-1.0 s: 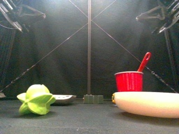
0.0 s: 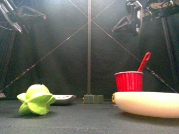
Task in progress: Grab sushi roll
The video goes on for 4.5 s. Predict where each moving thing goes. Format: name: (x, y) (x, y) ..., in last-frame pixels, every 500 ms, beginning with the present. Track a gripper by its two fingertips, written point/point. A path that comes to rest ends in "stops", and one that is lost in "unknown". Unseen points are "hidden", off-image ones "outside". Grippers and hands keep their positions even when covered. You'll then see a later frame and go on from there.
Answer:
left gripper: (45, 18)/(44, 18) (44, 19)/(44, 20) (44, 20)/(43, 21) (44, 21)/(43, 22) (43, 22)/(43, 23) (43, 23)/(43, 24) (43, 24)/(43, 25) (43, 24)/(42, 25) stops
right gripper: (112, 30)/(113, 31) (104, 53)/(105, 53) (94, 67)/(95, 67) (97, 76)/(94, 75) (101, 81)/(97, 80) (96, 80)/(94, 80) (94, 86)/(93, 85) (94, 95)/(93, 93) (94, 101)/(93, 98) (95, 102)/(94, 100)

